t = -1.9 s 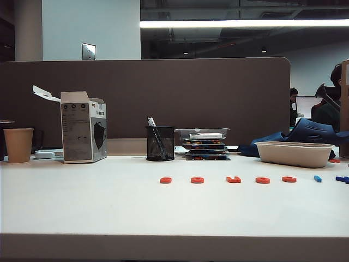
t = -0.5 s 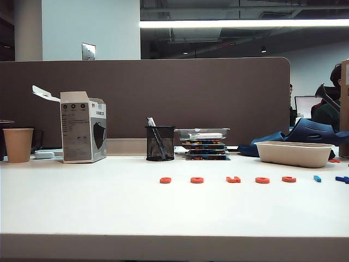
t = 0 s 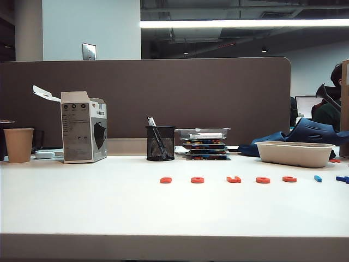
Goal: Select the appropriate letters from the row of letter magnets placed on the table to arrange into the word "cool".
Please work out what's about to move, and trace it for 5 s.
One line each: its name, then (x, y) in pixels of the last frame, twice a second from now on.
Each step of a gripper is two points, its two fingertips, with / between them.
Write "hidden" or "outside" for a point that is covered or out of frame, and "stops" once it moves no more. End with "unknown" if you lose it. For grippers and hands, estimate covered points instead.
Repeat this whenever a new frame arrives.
robot's right gripper: outside outside outside outside outside outside (303, 71)/(325, 75) (286, 129)/(307, 131) (278, 162)/(298, 163) (280, 172)/(299, 171) (280, 178)/(299, 177)

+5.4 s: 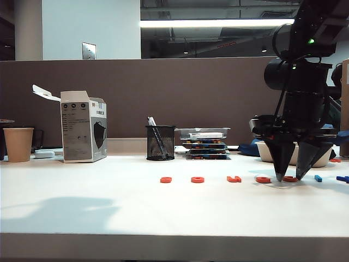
red letter c magnet: (290, 179) (290, 179) (291, 179) (291, 179) (292, 179) (293, 172) (286, 147) (265, 139) (223, 153) (204, 177) (203, 196)
robot's right gripper: (279, 180)/(299, 179) (283, 180)/(297, 179) (284, 180)/(296, 179) (285, 179)/(294, 179) (285, 179)/(294, 179) (287, 175)/(296, 175) (275, 141)/(285, 142) (263, 140)/(275, 142) (211, 143)/(223, 145) (195, 195)/(209, 195) (194, 198)/(208, 198)

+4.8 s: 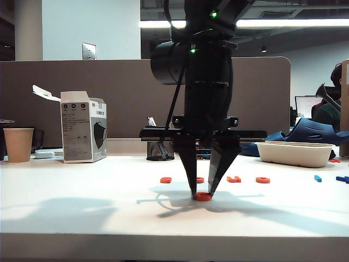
red letter c magnet: (203, 196) (199, 196) (194, 196) (187, 194) (173, 190) (167, 191) stops
robot's right gripper: (194, 198)/(208, 198) (194, 198)/(208, 198) (184, 198)/(218, 198) (184, 185)/(218, 185) (186, 173)/(219, 175) (177, 165)/(208, 168) (197, 154)/(199, 154) (203, 163)/(204, 163) (197, 172)/(198, 172) (196, 171)/(198, 171) (197, 177)/(198, 178)

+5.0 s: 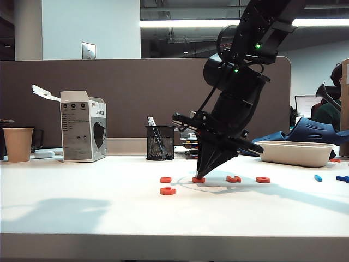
red letter o magnet: (198, 180) (199, 185) (198, 190) (207, 194) stops
red letter o magnet: (263, 180) (263, 180) (263, 180) (263, 180) (263, 180) (263, 180) (263, 180) (260, 181) (258, 182) (247, 187) (245, 191)
robot's right gripper: (197, 177)/(198, 178) (199, 185)/(200, 186) (194, 192)/(196, 192) (208, 188)/(210, 188) (205, 174)/(207, 174) (256, 159)/(258, 160) (260, 166)/(261, 166) (260, 175)/(262, 175) (258, 179)/(260, 180) (246, 186)/(248, 186) (242, 190)/(244, 190)

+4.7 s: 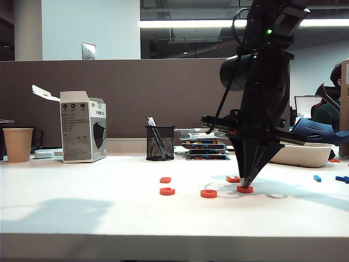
light blue letter l magnet: (318, 179) (318, 179) (318, 179) (318, 179) (318, 179) (318, 179) (316, 179) (314, 164) (298, 152) (295, 184) (292, 193)
robot's right gripper: (244, 188)/(246, 188) (244, 192)/(246, 192) (246, 190)/(248, 190) (241, 165)/(243, 165) (291, 148)/(310, 147) (312, 167)/(330, 167) (308, 178)/(325, 178) (315, 174)/(318, 174) (297, 151)/(300, 151) (286, 184)/(289, 185) (280, 192)/(297, 194)

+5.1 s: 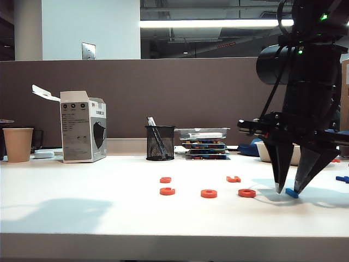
robot's right gripper: (278, 191)/(296, 194) (267, 164)/(287, 166) (283, 89)/(284, 89) outside outside outside outside outside outside outside outside

